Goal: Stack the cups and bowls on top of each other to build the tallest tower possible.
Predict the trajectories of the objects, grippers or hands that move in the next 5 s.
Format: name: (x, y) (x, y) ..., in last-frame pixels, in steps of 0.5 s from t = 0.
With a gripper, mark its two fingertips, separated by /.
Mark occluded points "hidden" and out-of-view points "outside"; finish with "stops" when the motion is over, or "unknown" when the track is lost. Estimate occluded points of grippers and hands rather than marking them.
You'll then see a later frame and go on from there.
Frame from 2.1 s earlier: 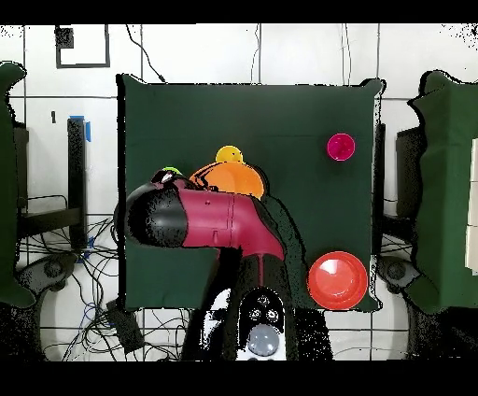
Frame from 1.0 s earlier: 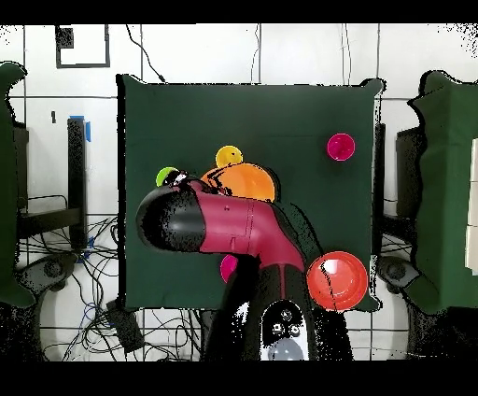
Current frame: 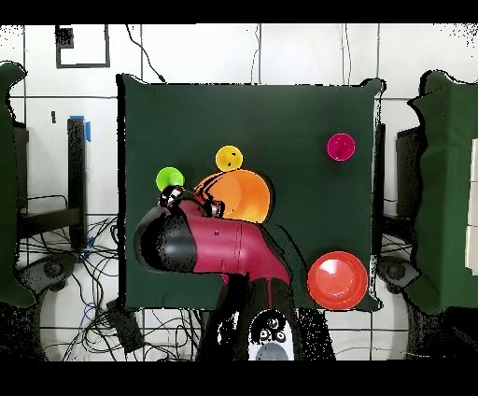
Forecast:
orange bowl: (232, 203) (226, 206) (224, 207) (226, 210) (232, 212) (230, 208) (230, 205) (205, 182) (191, 171) (182, 164) (184, 166)
green cup: (170, 180) (170, 180) (170, 180) (170, 180) (170, 180) (170, 180) (170, 180) (170, 180) (151, 182) (135, 187) (135, 188)
gripper: (199, 190)/(199, 190) (193, 195)/(193, 195) (189, 196)/(189, 196) (193, 197)/(193, 197) (201, 199)/(201, 199) (199, 195)/(199, 195) (198, 188)/(199, 188) (192, 178)/(208, 184) stops

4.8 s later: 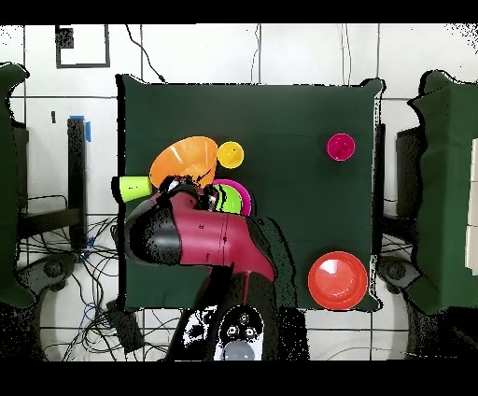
gripper: (194, 177)/(211, 183) (195, 177)/(211, 183) (194, 176)/(211, 183) (195, 177)/(210, 184) (196, 179)/(211, 185) (206, 168)/(222, 177) (237, 168)/(253, 179) (256, 173)/(271, 186) (268, 190)/(282, 202) (274, 202)/(288, 213) (269, 216)/(284, 227)

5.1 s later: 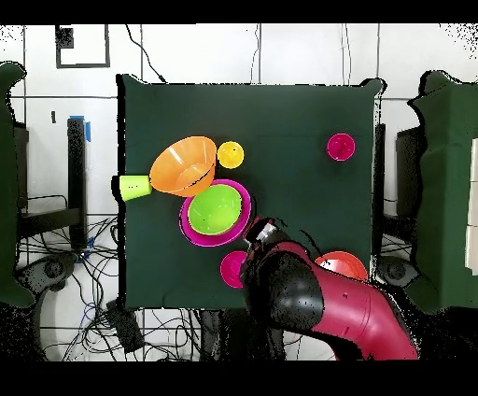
large magenta bowl: (215, 213) (215, 213) (212, 213) (207, 212) stops
gripper: (270, 217)/(284, 228) (273, 215)/(287, 224) (255, 221)/(269, 228) (245, 223)/(258, 229) (246, 223)/(259, 229) (257, 216)/(271, 223) (284, 214)/(298, 224) (293, 215)/(307, 225) (286, 224)/(301, 231) (282, 232)/(296, 238) (292, 235)/(305, 241)

